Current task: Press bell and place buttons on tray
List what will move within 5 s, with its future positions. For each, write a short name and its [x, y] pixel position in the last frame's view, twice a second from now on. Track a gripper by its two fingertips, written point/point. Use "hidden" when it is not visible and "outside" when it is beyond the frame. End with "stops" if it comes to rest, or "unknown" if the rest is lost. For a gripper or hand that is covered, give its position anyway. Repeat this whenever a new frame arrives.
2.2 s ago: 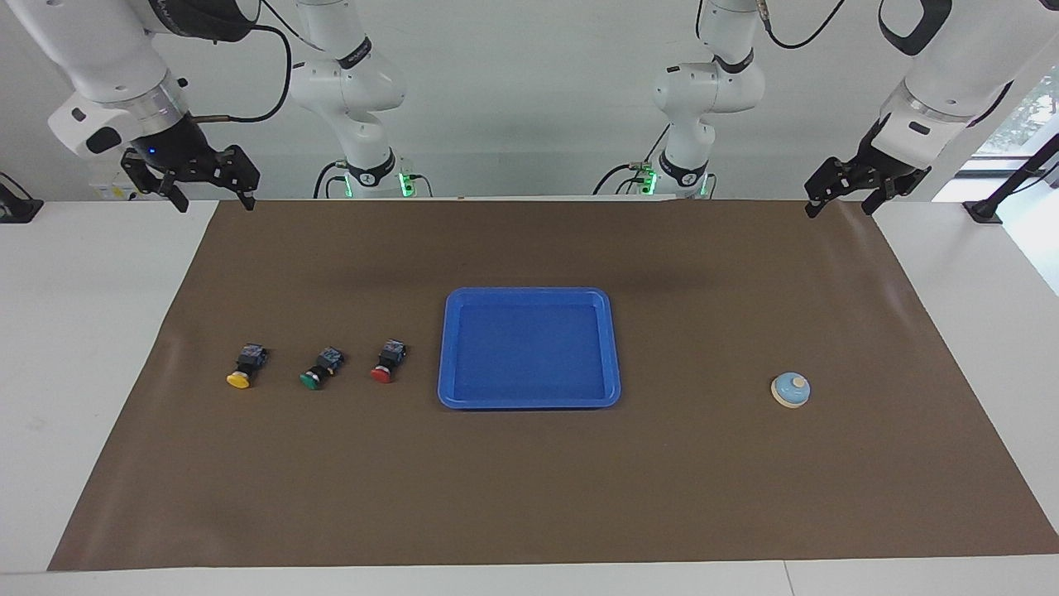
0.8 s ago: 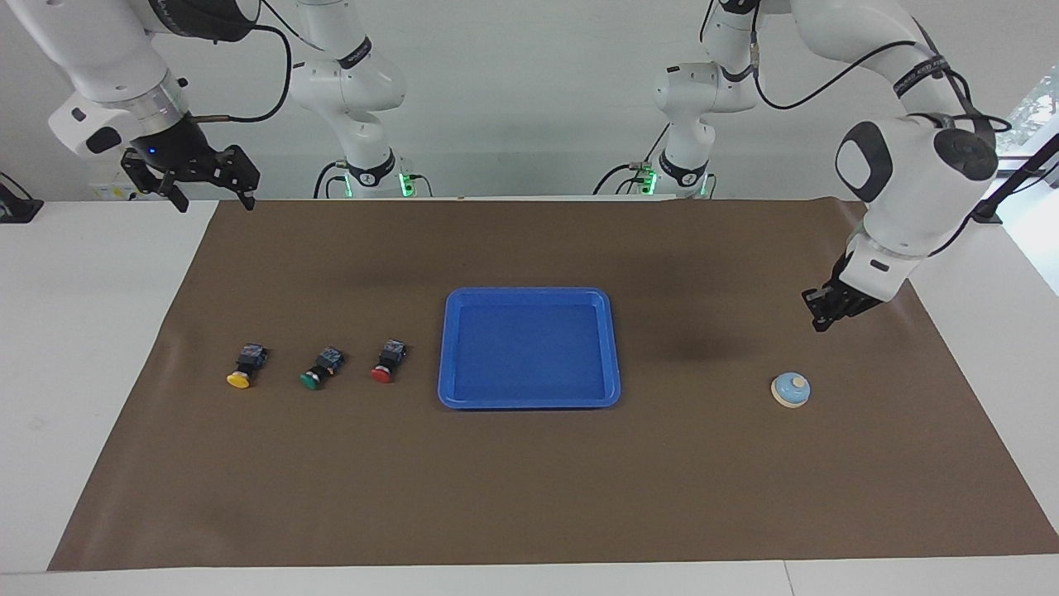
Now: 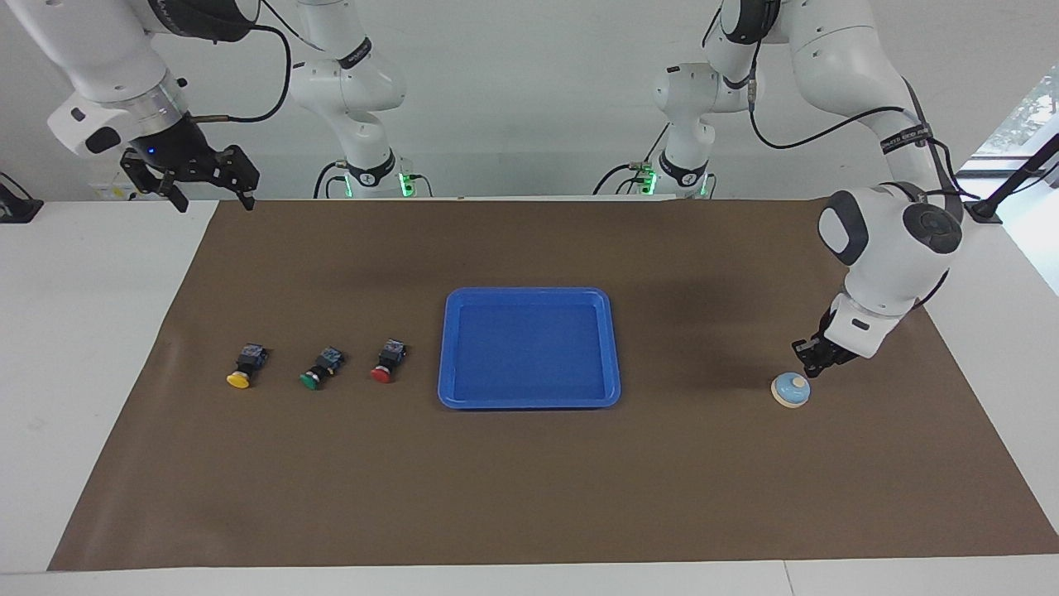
robot's left gripper: [816, 372]/[816, 372] [813, 382]/[814, 382] [809, 387]/[810, 387] [835, 331]/[838, 330] [836, 237]/[876, 232] [806, 214]/[858, 211] stops
robot's right gripper: [185, 206]/[247, 204] [185, 205]/[247, 204] [187, 206]/[248, 204] [188, 206]/[249, 204] [193, 206]/[255, 204] [222, 216]/[282, 215] [317, 263]/[368, 269] [353, 331]/[399, 337] [365, 350]/[408, 356] [372, 359]/[413, 365] [373, 360]/[411, 366]

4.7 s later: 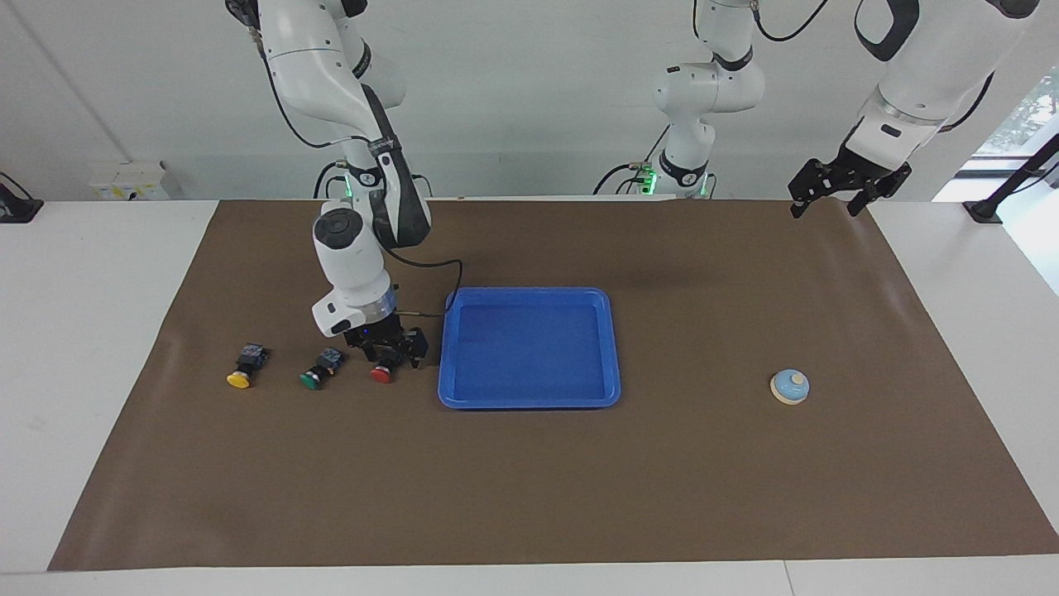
red push button: [389, 361] [389, 361] [391, 364] [389, 354] [453, 341] [474, 350] [485, 354] stops
robot's right gripper: [373, 359]/[413, 366] [377, 362]/[408, 367] [383, 364]/[402, 367] [383, 354]/[404, 357] [449, 340]/[470, 341] [472, 355]/[492, 356] [475, 355]/[494, 357] [456, 343]/[499, 351] [383, 327]/[429, 339] [315, 333]/[359, 347] [301, 334]/[340, 350]

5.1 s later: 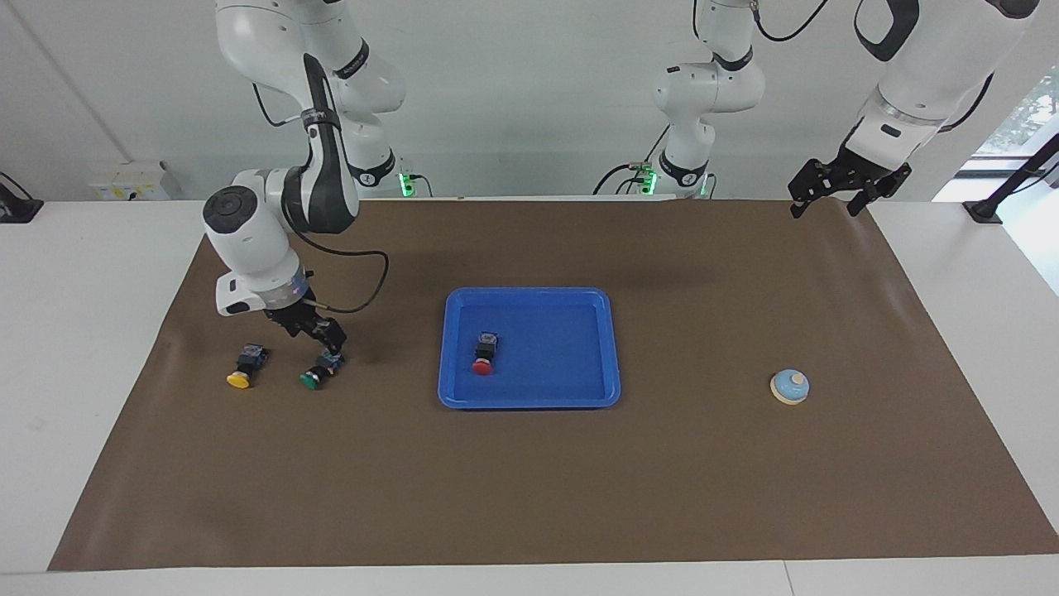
green push button: [323, 368] [323, 368] [323, 368] [323, 368] [336, 367] [366, 361] [486, 330] [536, 335] [532, 345] stops
robot's right gripper: [297, 334]/[334, 351] [300, 344]/[336, 361] [309, 355]/[344, 371] [319, 364]/[335, 371] [328, 362]/[345, 369] [387, 348]/[407, 353] [492, 320]/[512, 323] [538, 328]/[557, 329] [522, 344]/[541, 345] [518, 340]/[548, 341] [500, 330]/[545, 334]

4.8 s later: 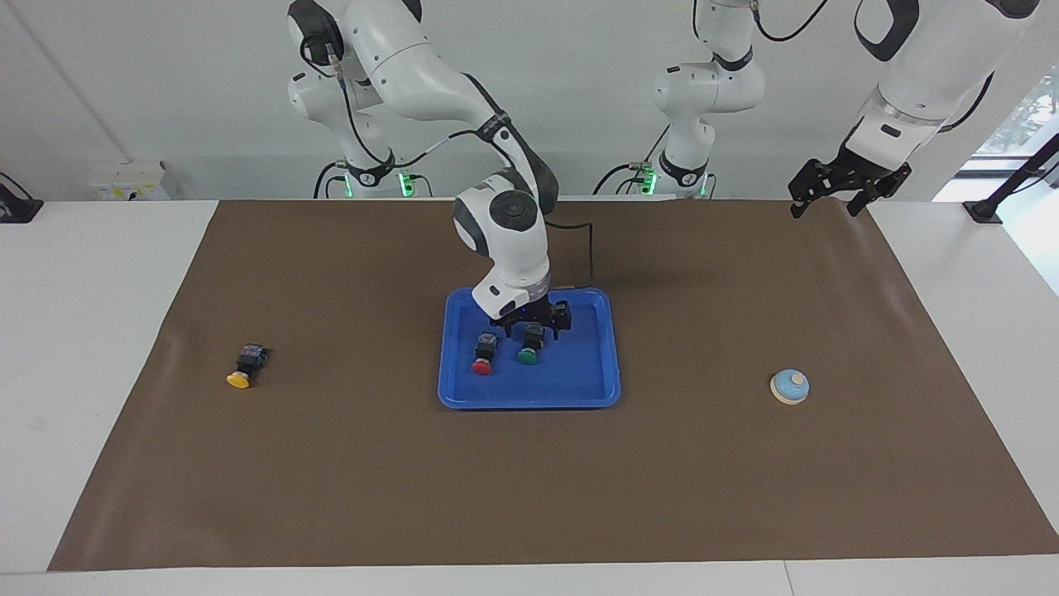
yellow push button: [247, 366] [247, 366] [247, 366] [247, 366] [247, 366] [248, 367] [257, 369] [337, 365] [480, 328] [566, 316] [571, 324]
robot's right gripper: [510, 335]/[553, 338] [448, 317]/[495, 326] [304, 329]/[354, 338] [233, 351]/[280, 359] [223, 362]/[267, 371] [238, 365]/[265, 371] [246, 368]/[265, 371] [332, 362]/[352, 366] [483, 322]/[504, 325] [556, 316]/[575, 318] [563, 329]/[582, 330]

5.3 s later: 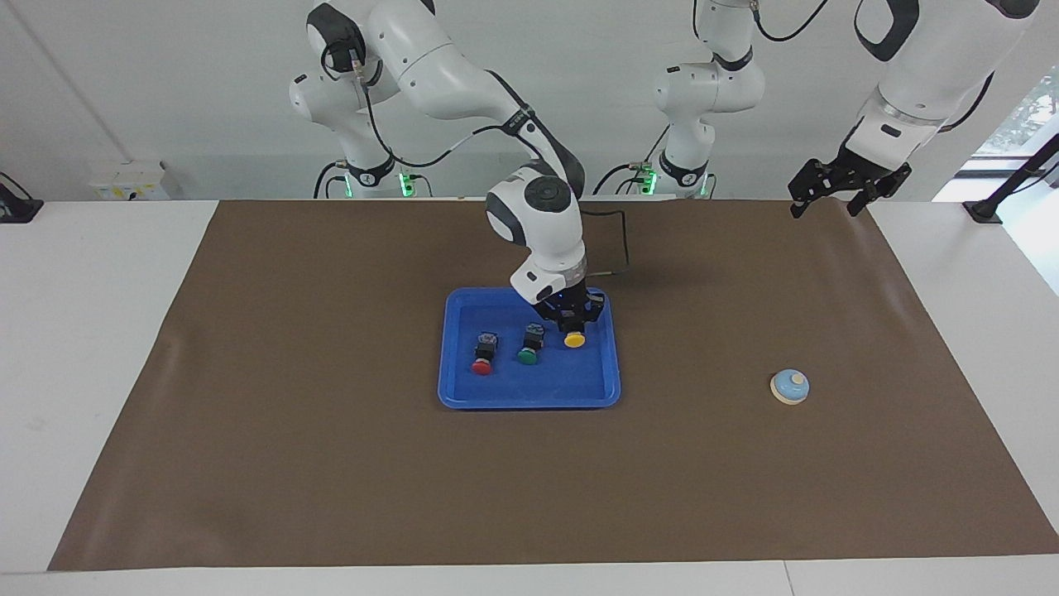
robot's left gripper: [801, 212]/[853, 208] [801, 212]/[853, 208] [801, 212]/[853, 208] [801, 212]/[853, 208] [801, 212]/[853, 208] [801, 212]/[853, 208] [801, 212]/[853, 208] [801, 212]/[853, 208] [800, 224]/[849, 221] [813, 316]/[814, 315] [815, 361]/[815, 361]
robot's right gripper: [562, 330]/[582, 331] [550, 321]/[594, 325] [506, 312]/[552, 323] [364, 288]/[418, 295] [271, 249]/[330, 246] [236, 194]/[298, 192] [222, 198]/[283, 198] stops

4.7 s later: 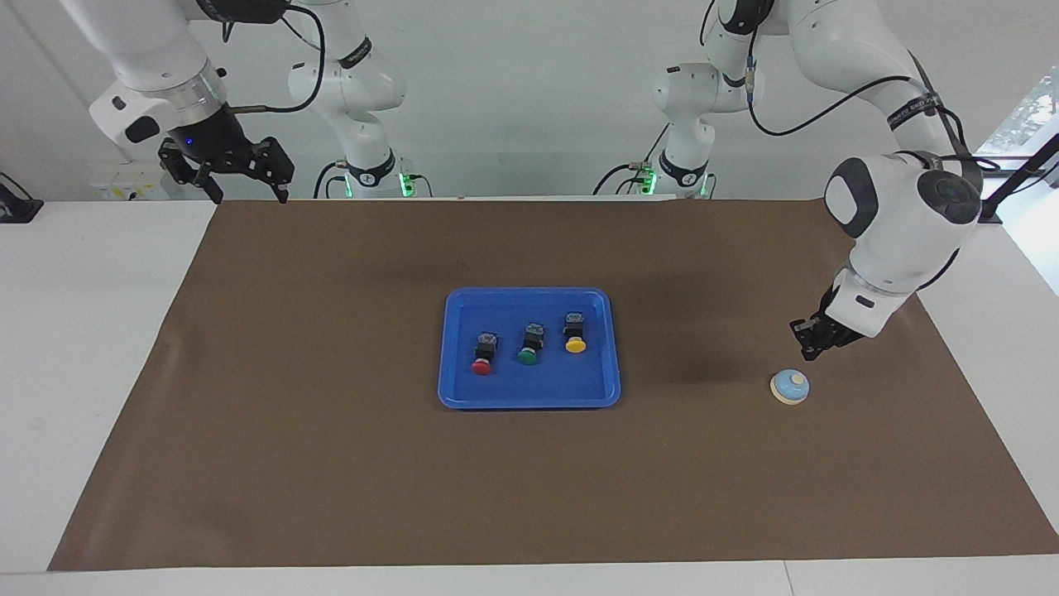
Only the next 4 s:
robot's left gripper: [813, 354]/[814, 354] [811, 359]/[811, 359] [806, 365]/[806, 365] [805, 376]/[805, 376] [805, 377]/[806, 377] [824, 311]/[839, 309] [818, 221]/[870, 217] [811, 219]/[864, 215] [801, 221]/[855, 218]

